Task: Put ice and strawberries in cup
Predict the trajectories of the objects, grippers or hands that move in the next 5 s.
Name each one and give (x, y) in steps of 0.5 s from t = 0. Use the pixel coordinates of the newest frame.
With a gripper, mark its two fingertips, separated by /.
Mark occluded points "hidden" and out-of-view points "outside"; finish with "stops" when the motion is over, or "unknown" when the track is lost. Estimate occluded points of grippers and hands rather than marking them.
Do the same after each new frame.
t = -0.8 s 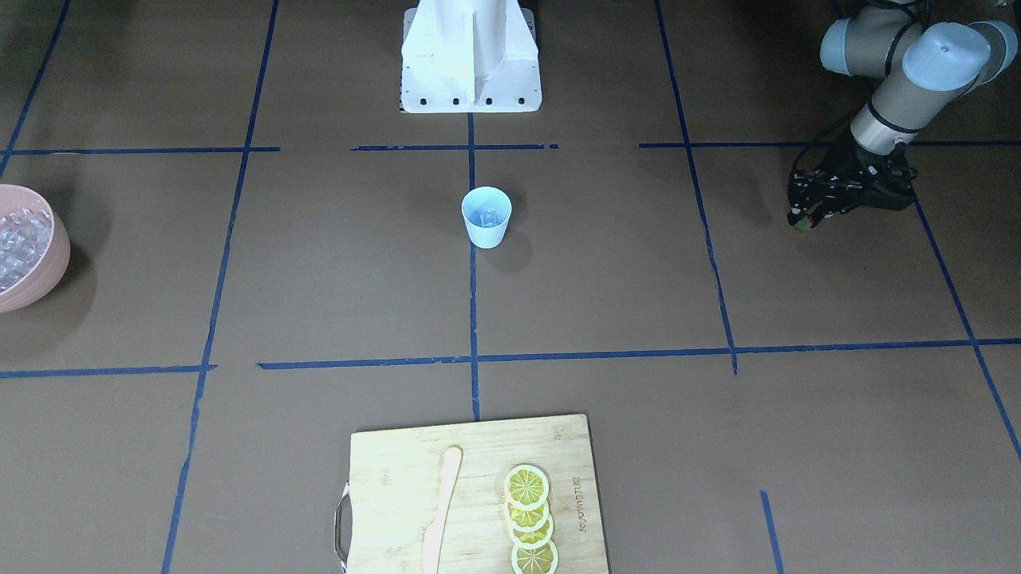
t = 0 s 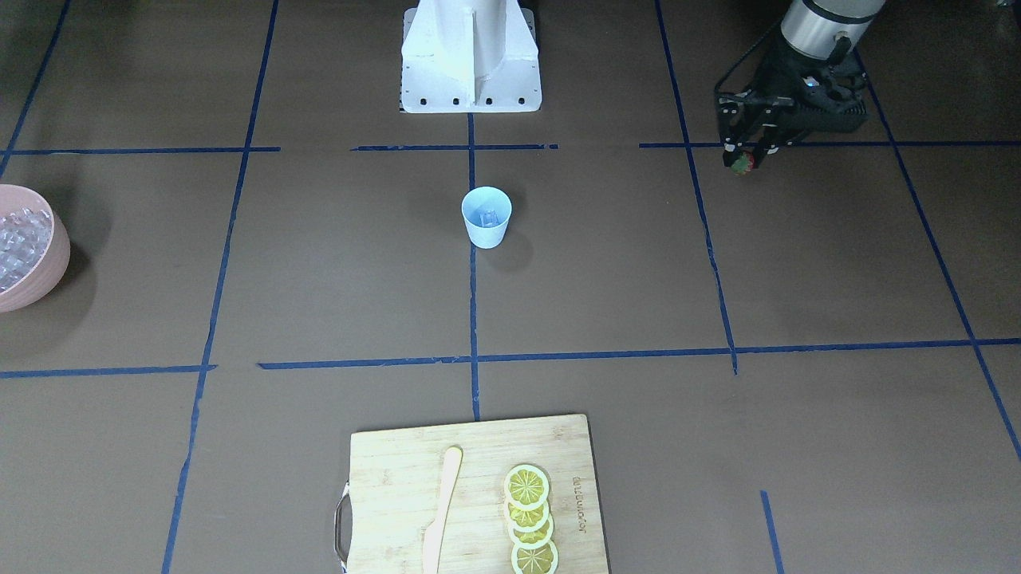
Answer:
red strawberry: (743, 163) (641, 166) (540, 170) (496, 187) (483, 211) (486, 225) stops
black robot gripper: (729, 163)/(756, 163) (626, 168)/(653, 167) (526, 174)/(553, 171) (482, 190)/(508, 187) (464, 195)/(500, 191) (498, 194)/(549, 193) (566, 193)/(632, 198) (775, 208)/(849, 223) (905, 218)/(983, 239) outside outside

